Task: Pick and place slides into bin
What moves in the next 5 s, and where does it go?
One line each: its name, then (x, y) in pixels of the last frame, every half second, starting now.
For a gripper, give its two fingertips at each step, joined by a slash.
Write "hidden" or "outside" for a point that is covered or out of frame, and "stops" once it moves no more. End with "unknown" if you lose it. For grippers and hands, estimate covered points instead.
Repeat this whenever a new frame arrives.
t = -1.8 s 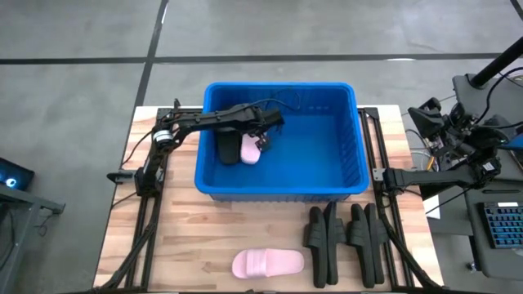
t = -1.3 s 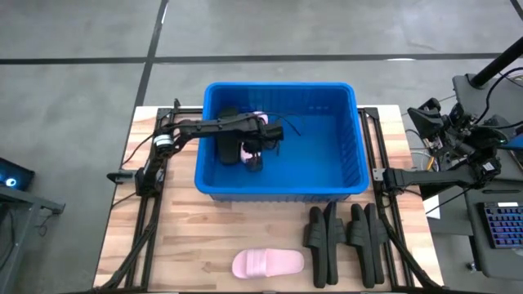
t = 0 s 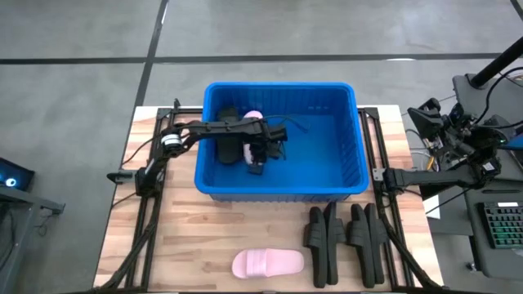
pink slide sandal: (268, 263) (268, 263) (268, 263) (268, 263) (268, 263) (268, 263) (268, 263) (268, 263) (268, 263) (266, 263) (248, 266)
robot's left gripper: (262, 160)/(262, 160) (263, 157)/(263, 157) (286, 141)/(286, 141) (297, 158)/(298, 167) (275, 230)/(282, 233) (263, 252)/(275, 252) (267, 257)/(279, 257) (260, 254)/(272, 254) (257, 256)/(269, 257) (253, 255)/(265, 256) (235, 259)/(247, 261)
robot's right gripper: (409, 110)/(409, 109) (409, 110)/(409, 109) (409, 110)/(409, 109) (403, 114)/(403, 113) (393, 121)/(393, 120) (392, 122)/(392, 121) (390, 124)/(390, 123) stops

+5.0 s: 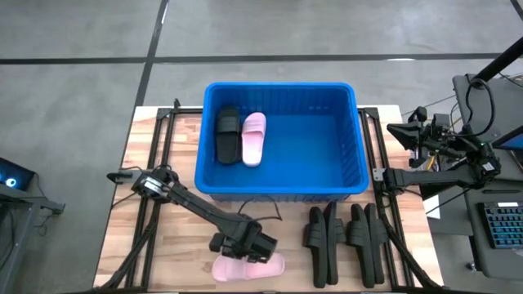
pink slide sandal: (248, 266) (247, 266) (244, 267) (263, 268) (286, 222) (288, 157) (265, 131) (254, 127) (253, 129) (252, 132) (252, 134)
robot's left gripper: (235, 259)/(247, 261) (232, 259)/(243, 262) (235, 261)/(237, 262) (253, 264)/(253, 264) (302, 213)/(302, 213) (292, 124)/(292, 124) (269, 114)/(269, 114) (254, 109)/(254, 109) (252, 113)/(252, 113) (252, 117)/(252, 117) (254, 120)/(254, 120)
robot's right gripper: (387, 127)/(387, 126) (387, 127)/(387, 126) (387, 127)/(387, 126) (387, 127)/(387, 126) (387, 126)/(387, 125) (388, 125)/(388, 124) (391, 122)/(391, 121) (392, 118)/(392, 118) stops

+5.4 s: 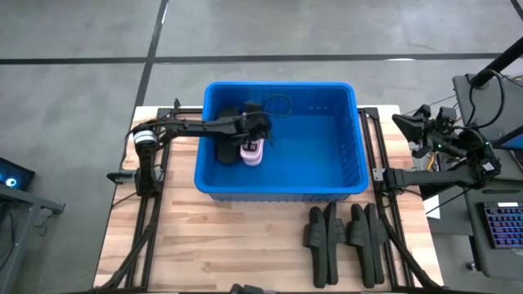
robot's left gripper: (257, 119)/(257, 125) (258, 115)/(257, 130) (252, 120)/(250, 135) (260, 117)/(261, 134) (277, 110)/(280, 127) (293, 125)/(294, 127) (261, 109)/(261, 110) (223, 108)/(223, 109) (216, 114)/(216, 115) (222, 122)/(223, 123) (223, 123)/(223, 124)
robot's right gripper: (392, 116)/(392, 116) (392, 117)/(392, 116) (391, 118)/(391, 117) (388, 119)/(388, 118) (364, 126)/(364, 125) (347, 129)/(346, 126) (352, 154)/(346, 146) (318, 177)/(314, 161) (295, 219)/(293, 205) (302, 248)/(299, 235) (305, 256)/(300, 244)

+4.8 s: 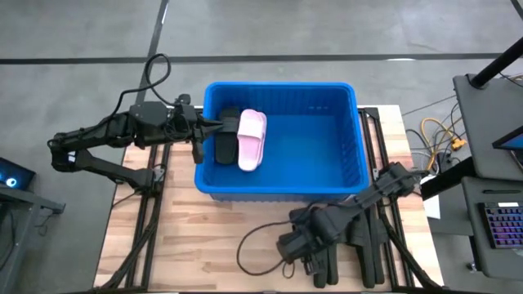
black slide sandal: (316, 245) (316, 245) (316, 245) (314, 244) (313, 241) (310, 243) (296, 243) (271, 215) (267, 151) (275, 146) (279, 136)
robot's left gripper: (223, 123)/(223, 124) (223, 123)/(224, 124) (227, 125)/(227, 126) (229, 126)/(230, 128) (229, 127)/(230, 128) (230, 126)/(230, 127) (223, 118)/(223, 119) (217, 116)/(218, 117) (214, 116)/(215, 117) (217, 116)/(217, 118) (216, 111)/(216, 112)
robot's right gripper: (302, 254)/(299, 241) (305, 250)/(301, 239) (309, 250)/(304, 239) (310, 244)/(305, 233) (304, 233)/(302, 231) (298, 236)/(298, 235) (290, 230)/(290, 230) (259, 201)/(259, 200) (274, 132)/(275, 132) (277, 129)/(277, 129) (279, 120)/(279, 119)

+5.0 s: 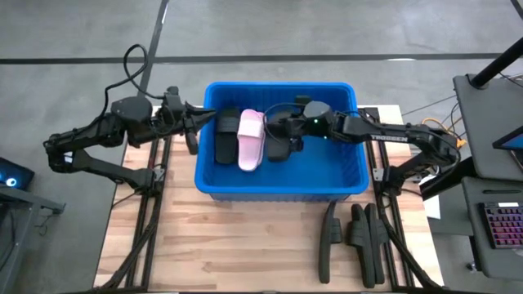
robot's left gripper: (216, 111)/(216, 112) (219, 110)/(220, 111) (224, 112)/(224, 113) (224, 112)/(225, 113) (226, 113)/(227, 114) (228, 114)/(228, 115) (228, 110)/(228, 111) (237, 116)/(238, 117) (242, 118)/(242, 119) stops
robot's right gripper: (279, 120)/(279, 119) (282, 125)/(282, 125) (277, 126)/(277, 126) (278, 130)/(279, 126) (283, 135)/(284, 125) (283, 130)/(285, 121) (299, 151)/(300, 140) (325, 209)/(328, 197) (332, 250)/(337, 238) (336, 249)/(341, 237) (332, 239)/(337, 230)

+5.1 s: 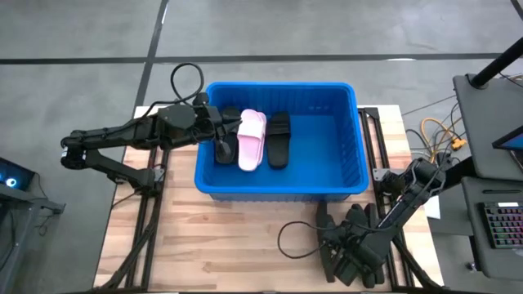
black slide sandal: (327, 239) (314, 218) (300, 196) (294, 168) (297, 134) (288, 131) (282, 132) (275, 134) stops
robot's left gripper: (241, 118)/(241, 119) (241, 118)/(241, 119) (241, 118)/(241, 119) (230, 115)/(231, 116) (210, 114)/(210, 115) (208, 114)/(208, 115) (208, 119)/(208, 120) (207, 119)/(207, 120) (208, 120)/(209, 121) (207, 120)/(208, 121) (205, 122)/(205, 123)
robot's right gripper: (332, 237)/(335, 230) (326, 235)/(326, 235) (309, 207)/(309, 207) (304, 142)/(305, 142) (303, 120)/(303, 120) (294, 117)/(294, 117) (279, 117)/(280, 117) (273, 122)/(277, 118) (273, 125)/(281, 116) (266, 132)/(269, 121) (274, 136)/(275, 127)

